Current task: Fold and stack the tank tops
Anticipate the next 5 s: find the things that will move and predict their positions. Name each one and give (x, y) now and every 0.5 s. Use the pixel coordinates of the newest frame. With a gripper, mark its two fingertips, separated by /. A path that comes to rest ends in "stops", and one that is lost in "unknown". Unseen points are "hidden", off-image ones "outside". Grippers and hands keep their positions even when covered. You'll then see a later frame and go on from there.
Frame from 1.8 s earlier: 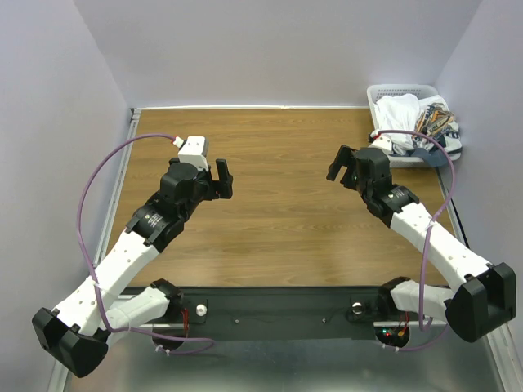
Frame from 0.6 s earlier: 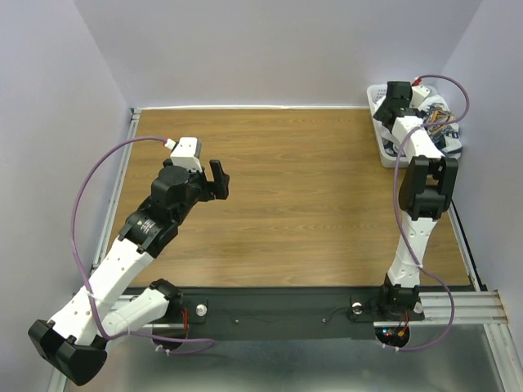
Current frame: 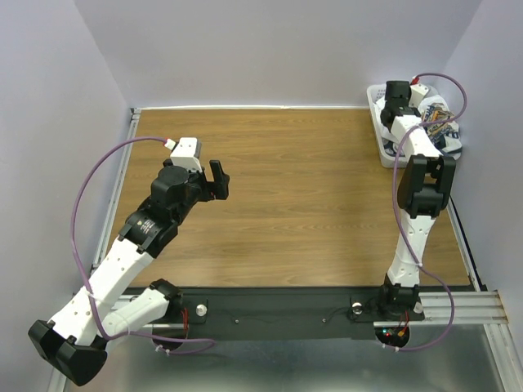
white printed tank top: (418, 123) (414, 121) (417, 96) (338, 139) (260, 181) (284, 187) (308, 194) (326, 198) (322, 194) stops
robot's left gripper: (198, 175)/(228, 176) (199, 175)/(229, 177) (198, 175)/(228, 176) (196, 175)/(227, 176) (179, 172)/(210, 167) (208, 182)/(230, 179) (270, 231)/(293, 231) (297, 223)/(309, 221) (265, 177)/(265, 177) (270, 196)/(280, 192) (276, 215)/(288, 212)
robot's right gripper: (400, 124)/(400, 124) (422, 83)/(422, 83) (445, 19)/(445, 19) (346, 11)/(346, 11) (297, 172)/(297, 172) (343, 182)/(351, 186) (350, 175)/(368, 183) (350, 186)/(368, 195) (344, 190)/(360, 197) (328, 219)/(346, 224) (316, 236)/(333, 237)

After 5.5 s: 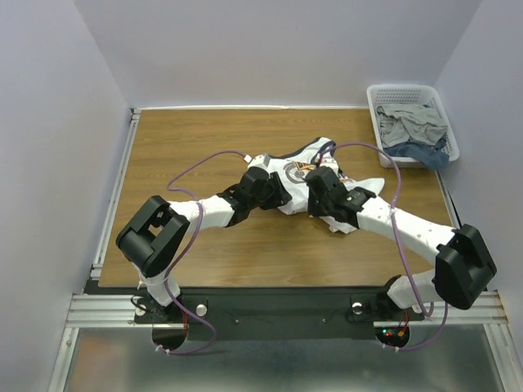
white printed tank top: (319, 185) (320, 184) (319, 183) (321, 184) (322, 184) (316, 184) (310, 184) (305, 185) (305, 180) (296, 133) (292, 104)
robot's left gripper: (281, 199)/(291, 196) (268, 179)/(273, 177) (273, 203)/(287, 200) (280, 195)/(297, 191) (274, 174)/(281, 171) (265, 164)/(265, 164) (250, 166)/(250, 166) (246, 165)/(246, 165) (242, 162)/(242, 162) (212, 83)/(212, 83) (186, 68)/(186, 68)
robot's right gripper: (311, 206)/(311, 206) (313, 170)/(313, 170) (301, 191)/(301, 191) (297, 171)/(297, 171) (296, 164)/(296, 164) (316, 173)/(336, 178) (342, 218)/(358, 225) (339, 216)/(353, 224) (350, 182)/(350, 182) (384, 60)/(384, 60) (416, 28)/(416, 28)

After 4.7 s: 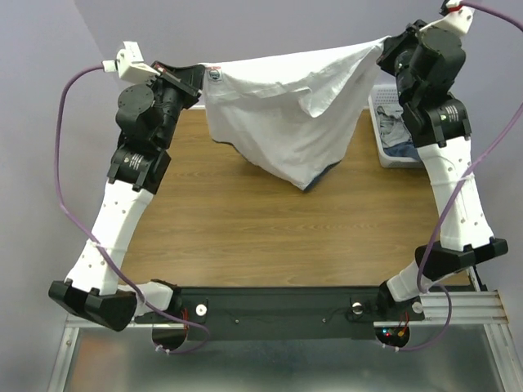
white printed tank top: (288, 107) (294, 102) (284, 139) (285, 91) (292, 95) (285, 136) (279, 168) stops
robot's left gripper: (200, 66)/(200, 66) (180, 68)/(180, 68) (213, 51)/(213, 51) (202, 3)/(202, 3) (219, 158)/(219, 158) (218, 200)/(222, 196) (209, 202)/(218, 193) (225, 234)/(239, 223) (234, 224)/(238, 222) (232, 209)/(232, 209) (222, 209)/(234, 202)
robot's right gripper: (392, 38)/(392, 38) (436, 24)/(436, 24) (355, 25)/(355, 25) outside (354, 146)/(354, 146) (351, 197)/(357, 200) (340, 188)/(351, 192) (336, 216)/(349, 221) (342, 220)/(354, 225) (348, 224)/(351, 225) (343, 211)/(343, 211)

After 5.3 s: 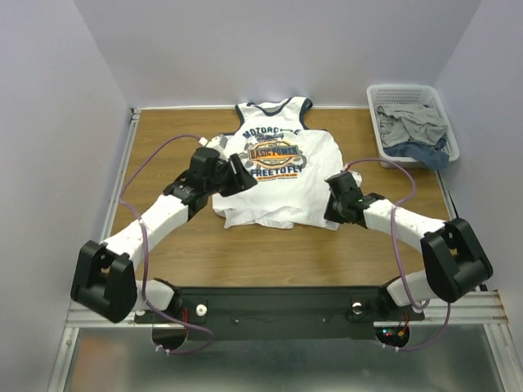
robot's left gripper: (244, 186)/(257, 182) (292, 198)/(303, 197) (291, 193)/(303, 195) (288, 199)/(301, 204) (291, 203)/(302, 208) (291, 204)/(301, 209) (291, 205)/(301, 209) (288, 197)/(288, 197) (270, 170)/(270, 170) (279, 146)/(279, 146) (247, 164)/(257, 161)
robot's right gripper: (328, 215)/(328, 215) (321, 205)/(333, 209) (333, 209)/(347, 214) (337, 214)/(352, 219) (336, 220)/(350, 225) (335, 220)/(343, 223) (338, 223)/(339, 224) (342, 220)/(342, 220) (346, 207)/(346, 207) (366, 172)/(366, 172) (365, 175)/(365, 175)

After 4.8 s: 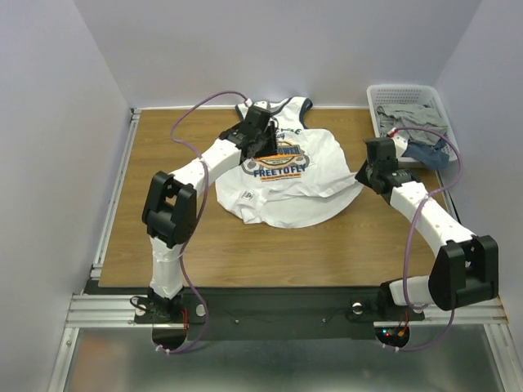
robot's left gripper: (266, 152)/(276, 150) (235, 189)/(238, 188) (245, 207)/(249, 204) (244, 217)/(251, 213) (243, 217)/(252, 212) (244, 218)/(252, 214) (245, 218)/(251, 215) (247, 217)/(249, 216) (240, 209)/(241, 209) (223, 206)/(224, 205) (230, 230)/(231, 230)
robot's right gripper: (365, 175)/(365, 175) (361, 173)/(361, 173) (356, 175)/(356, 175) (355, 178)/(355, 178) (355, 177)/(355, 177) (354, 180)/(354, 180) (354, 180)/(354, 180) (354, 181)/(354, 181) (358, 180)/(358, 180) (372, 179)/(372, 179) (372, 183)/(372, 183)

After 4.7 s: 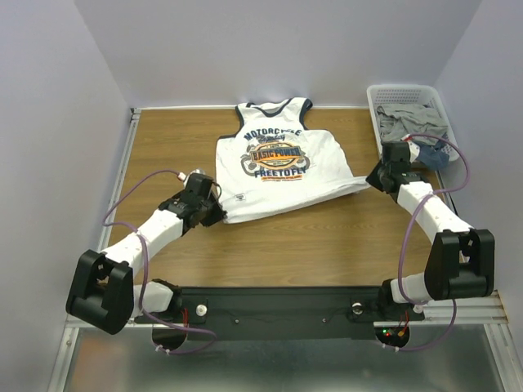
white printed tank top: (279, 161) (281, 166) (281, 170) (281, 170) (279, 166) (280, 171) (281, 176) stops
robot's left gripper: (225, 216)/(225, 215) (233, 231)/(233, 231) (230, 238)/(234, 237) (224, 237)/(224, 237) (206, 216)/(206, 216) (212, 229)/(212, 229) (211, 236)/(218, 230) stops
robot's right gripper: (374, 179)/(374, 179) (372, 187)/(372, 187) (371, 194)/(371, 194) (372, 194)/(372, 194) (372, 198)/(372, 198) (367, 212)/(368, 213) (364, 207)/(368, 210) (307, 212)/(313, 212) (292, 209)/(299, 208) stops

